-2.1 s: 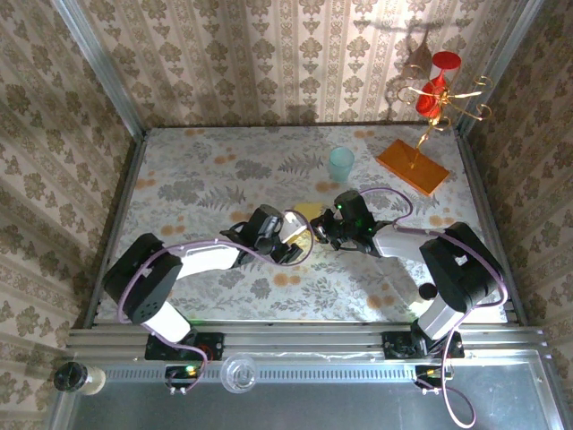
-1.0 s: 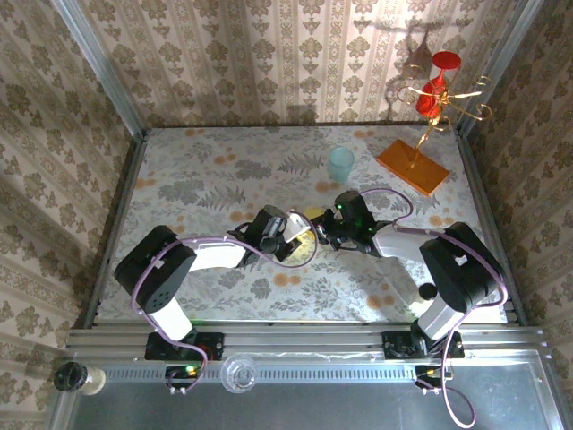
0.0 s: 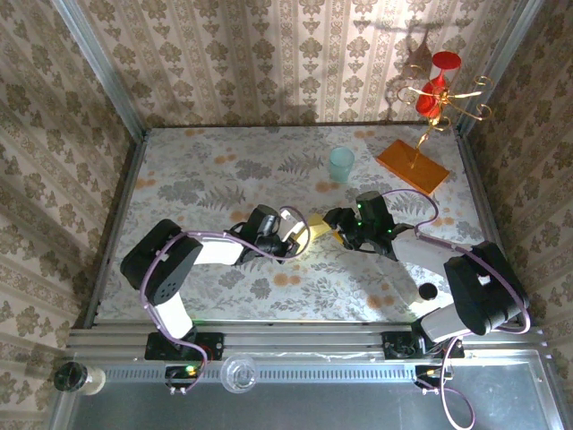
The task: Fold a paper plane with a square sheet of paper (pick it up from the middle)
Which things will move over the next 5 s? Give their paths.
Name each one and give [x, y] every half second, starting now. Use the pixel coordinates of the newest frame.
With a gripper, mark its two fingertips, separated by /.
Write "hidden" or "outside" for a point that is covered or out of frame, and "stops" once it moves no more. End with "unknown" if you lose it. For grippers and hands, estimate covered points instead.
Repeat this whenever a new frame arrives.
robot's right gripper: [326, 220]/[335, 232] [326, 220]/[336, 232] [327, 227]/[343, 237] [316, 231]/[334, 237] stops

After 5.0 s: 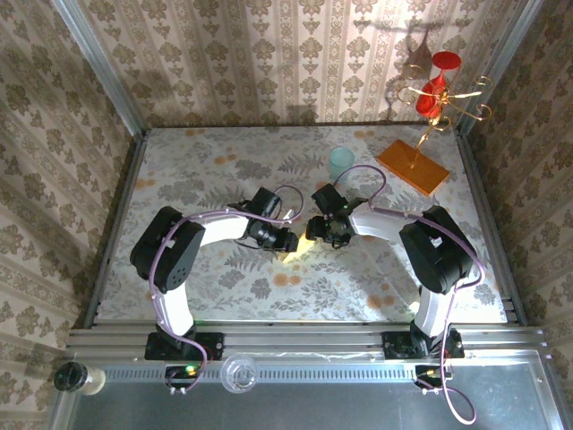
robot's right gripper: [315, 234]/[334, 237] [316, 233]/[335, 236] [310, 234]/[318, 236] [306, 235]/[308, 236] stops

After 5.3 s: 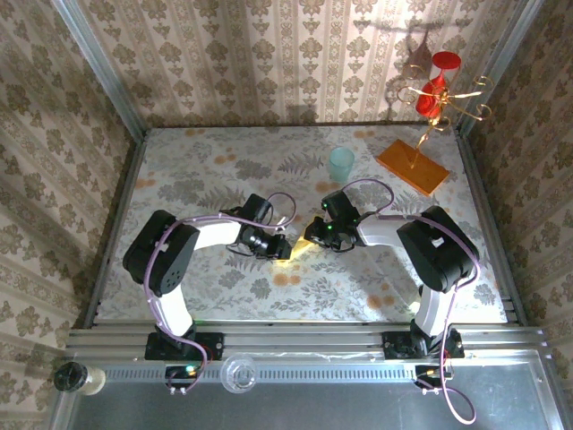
robot's left gripper: [289, 258]/[291, 258] [287, 259]/[290, 259] [283, 247]/[289, 248] [299, 249]/[302, 249] [298, 251]/[300, 251] [297, 252]/[299, 252] [295, 252]/[296, 252] [288, 256]/[289, 257] [279, 265]/[279, 265] [290, 248]/[291, 248] [292, 251]/[293, 251]

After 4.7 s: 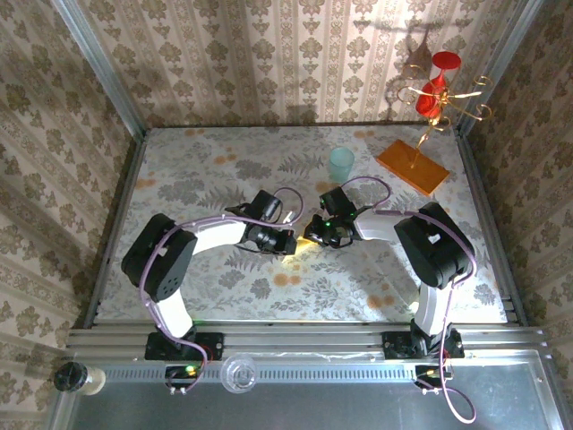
robot's left gripper: [295, 251]/[295, 251] [292, 252]/[293, 252] [292, 252]/[293, 252] [293, 252]/[293, 252] [293, 252]/[293, 252] [296, 245]/[297, 244] [296, 247]/[296, 247] [296, 247]/[296, 247] [296, 247]/[296, 247] [300, 241]/[301, 240] [307, 238]/[307, 238]
robot's right gripper: [308, 236]/[311, 238] [308, 236]/[311, 238] [306, 228]/[308, 229] [302, 237]/[302, 237] [304, 239]/[305, 239] [305, 237]/[305, 237] [305, 237]/[305, 237] [317, 230]/[318, 230] stops

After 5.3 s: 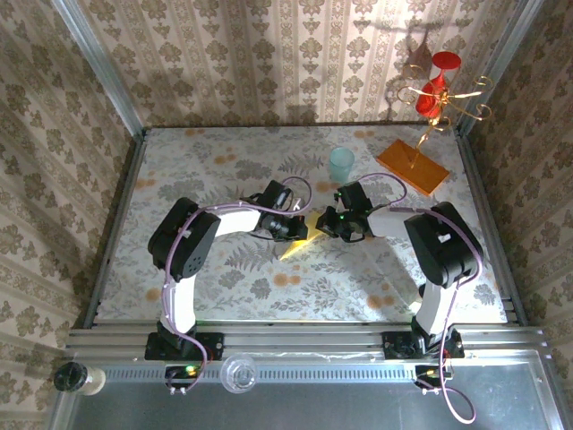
robot's left gripper: [306, 237]/[307, 237] [306, 237]/[307, 237] [306, 239]/[306, 239] [306, 238]/[306, 238] [306, 238]/[306, 238] [307, 238]/[309, 238] [308, 242]/[309, 242] [300, 252]/[301, 252] [277, 272]/[277, 271] [244, 238]/[261, 234] [227, 228]/[253, 222]
robot's right gripper: [319, 226]/[320, 227] [318, 226]/[319, 227] [325, 222]/[326, 223] [339, 216]/[340, 217] [316, 226]/[316, 226] [314, 228]/[314, 228] [314, 228]/[314, 228] [313, 228]/[314, 228] [315, 228]/[315, 228] [307, 220]/[321, 223] [299, 226]/[321, 229]

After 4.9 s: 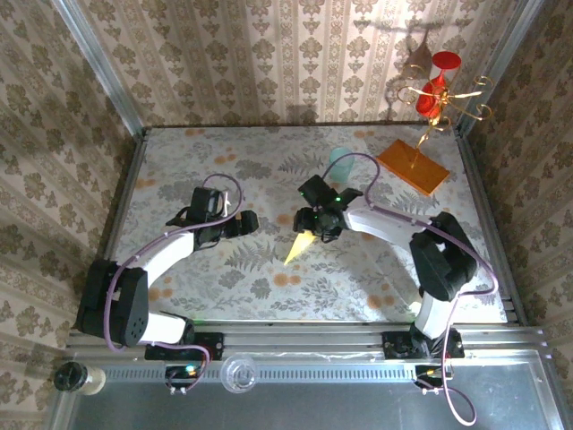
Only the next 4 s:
yellow paper sheet: [308, 233] [307, 234] [307, 234] [308, 235] [308, 234] [305, 233] [300, 235] [295, 237] [294, 236]
robot's left gripper: [228, 228]/[254, 222] [226, 230]/[252, 224] [229, 232]/[254, 226] [230, 234]/[255, 228] [231, 232]/[256, 226] [223, 221]/[244, 210] [238, 229]/[258, 218] [264, 239]/[281, 232] [279, 235]/[282, 234]
robot's right gripper: [302, 226]/[324, 230] [299, 229]/[323, 232] [305, 230]/[325, 231] [314, 231]/[328, 233] [321, 225]/[322, 225] [299, 211]/[299, 211] [297, 227]/[297, 227] [306, 231]/[306, 231] [306, 230]/[306, 231]

